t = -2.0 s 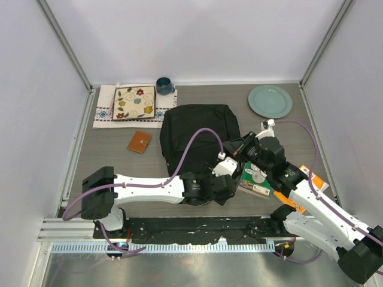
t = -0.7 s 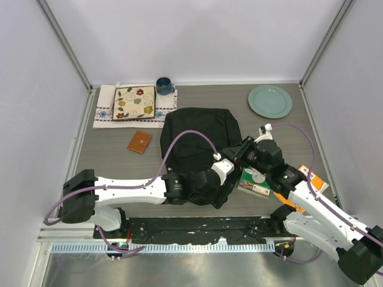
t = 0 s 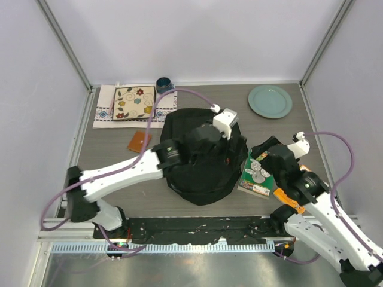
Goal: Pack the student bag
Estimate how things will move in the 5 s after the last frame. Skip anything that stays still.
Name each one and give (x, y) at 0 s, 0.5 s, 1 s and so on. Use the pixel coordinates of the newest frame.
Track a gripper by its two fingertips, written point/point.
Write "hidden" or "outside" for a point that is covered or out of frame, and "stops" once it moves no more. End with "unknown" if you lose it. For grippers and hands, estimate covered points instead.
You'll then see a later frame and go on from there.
green book: (258, 175) (258, 175) (258, 175) (258, 175) (258, 175) (259, 174) (260, 173) (261, 172) (262, 171) (261, 159) (259, 142)
robot's left gripper: (226, 143)/(247, 155) (243, 148)/(261, 153) (252, 157)/(268, 161) (243, 158)/(260, 161) (246, 163)/(260, 166) (249, 163)/(257, 164) (254, 162)/(256, 162) (257, 163)/(261, 163) (262, 162)/(262, 162) (258, 150)/(259, 150) (253, 131)/(253, 131)
robot's right gripper: (254, 149)/(270, 162) (278, 164)/(291, 182) (279, 161)/(288, 180) (274, 161)/(283, 178) (270, 164)/(278, 180) (269, 165)/(276, 179) (269, 165)/(276, 179) (269, 165)/(276, 179) (269, 164)/(276, 178) (280, 143)/(288, 159) (271, 132)/(279, 144)

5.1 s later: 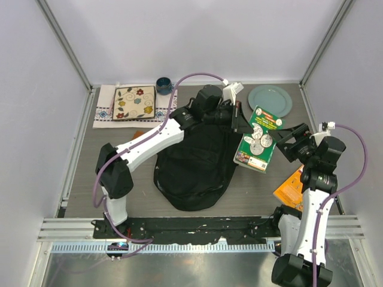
green book: (259, 140) (258, 140) (258, 139) (249, 135) (241, 134) (237, 135) (223, 130) (204, 122) (210, 122) (217, 127) (233, 136)
robot's left gripper: (252, 130)/(253, 131) (252, 132)/(253, 132) (239, 131)/(250, 131) (235, 128)/(247, 128) (229, 127)/(239, 126) (231, 124)/(235, 123) (212, 125)/(214, 124) (193, 114)/(195, 112) (197, 114)/(199, 112) (198, 117)/(200, 115) (172, 136)/(189, 130)
robot's right gripper: (270, 131)/(277, 143) (265, 133)/(268, 138) (269, 133)/(271, 136) (259, 126)/(259, 128) (250, 125)/(249, 127) (248, 125)/(247, 127) (249, 124)/(254, 133) (236, 144)/(240, 153) (217, 139)/(221, 148) (214, 132)/(214, 135) (235, 142)/(237, 145)

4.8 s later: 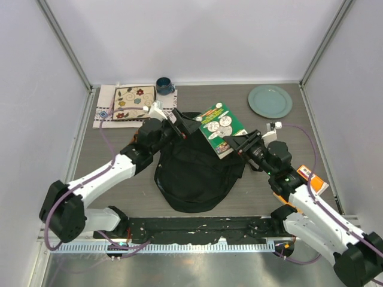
black backpack: (198, 160) (198, 160) (201, 157) (203, 155) (203, 154) (203, 154) (203, 154) (203, 154) (206, 152) (210, 150) (211, 150)
green book: (221, 130) (242, 150) (246, 148) (249, 142) (257, 143) (261, 146) (262, 148) (262, 149) (273, 151) (269, 159) (240, 166)
robot's left gripper: (186, 130)/(199, 122) (150, 162)/(170, 158) (158, 176)/(175, 169) (152, 157)/(171, 151) (200, 165)/(215, 180) (207, 178)/(217, 194) (211, 183)/(218, 194) (215, 188)/(215, 189) (220, 151)/(220, 151) (220, 128)/(220, 128) (222, 127)/(222, 127)
robot's right gripper: (225, 137)/(227, 140) (249, 160)/(252, 163) (244, 155)/(247, 159) (251, 139)/(255, 142) (259, 145)/(263, 149) (263, 153)/(266, 156) (262, 155)/(266, 158) (262, 155)/(266, 158) (275, 161)/(279, 165) (268, 166)/(272, 170) (244, 173)/(246, 177)

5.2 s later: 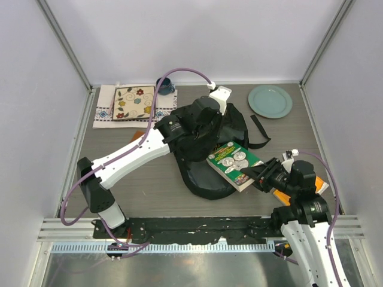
green book: (235, 166) (232, 159) (228, 159) hidden hidden (221, 149) (220, 146) hidden (213, 142) hidden hidden
robot's left gripper: (222, 126)/(223, 127) (227, 127)/(228, 127) (228, 127)/(228, 127) (228, 130)/(228, 130) (224, 135)/(225, 135) (222, 135)/(222, 136) (222, 136)/(223, 136) (217, 139)/(218, 139) (211, 142)/(211, 142) (215, 159)/(229, 169) (235, 147)/(253, 160)
robot's right gripper: (242, 170)/(243, 174) (236, 162)/(237, 167) (228, 162)/(229, 166) (207, 152)/(209, 155) (213, 144)/(218, 155) (214, 156)/(220, 168) (219, 165)/(220, 165) (212, 154)/(212, 155) (225, 155)/(232, 162) (263, 148)/(280, 163) (282, 153)/(299, 171)

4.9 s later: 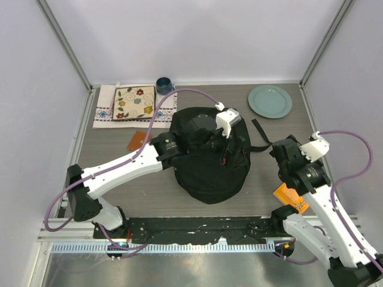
orange book: (301, 189) (301, 189) (300, 188) (299, 185) (295, 175) (292, 168) (291, 168) (290, 167) (291, 167) (291, 166) (286, 155)
robot's left gripper: (229, 148)/(247, 162) (248, 149)/(265, 161) (259, 146)/(275, 153) (265, 151)/(280, 158) (270, 158)/(284, 165) (277, 173)/(289, 179) (270, 163)/(284, 171) (267, 159)/(282, 166) (271, 164)/(279, 168) (269, 167)/(274, 168) (256, 145)/(270, 151)
robot's right gripper: (281, 151)/(299, 168) (301, 162)/(311, 183) (309, 179)/(312, 202) (306, 185)/(307, 206) (299, 174)/(303, 192) (293, 166)/(299, 183) (292, 165)/(297, 183) (288, 166)/(294, 183) (290, 169)/(294, 181) (291, 171)/(292, 173) (287, 162)/(287, 164)

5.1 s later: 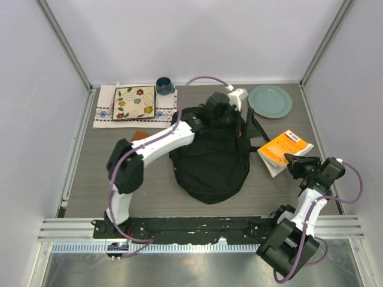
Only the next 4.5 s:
orange book: (285, 152) (274, 127) (253, 127) (239, 130) (223, 129) (211, 114) (201, 111) (202, 110) (201, 103) (198, 110)
robot's left gripper: (246, 131)/(262, 136) (235, 129)/(251, 131) (231, 119)/(246, 120) (237, 120)/(242, 120) (218, 122)/(219, 122) (202, 106)/(204, 105) (190, 106)/(191, 106) (191, 106)/(192, 105) (191, 101)/(192, 100) (186, 109)/(187, 108)
robot's right gripper: (285, 155)/(285, 157) (277, 133)/(277, 134) (257, 137)/(256, 138) (251, 139)/(250, 140) (258, 133)/(265, 143) (252, 139)/(256, 149) (227, 143)/(234, 151) (213, 140)/(218, 149) (214, 130)/(214, 139) (221, 140)/(219, 147)

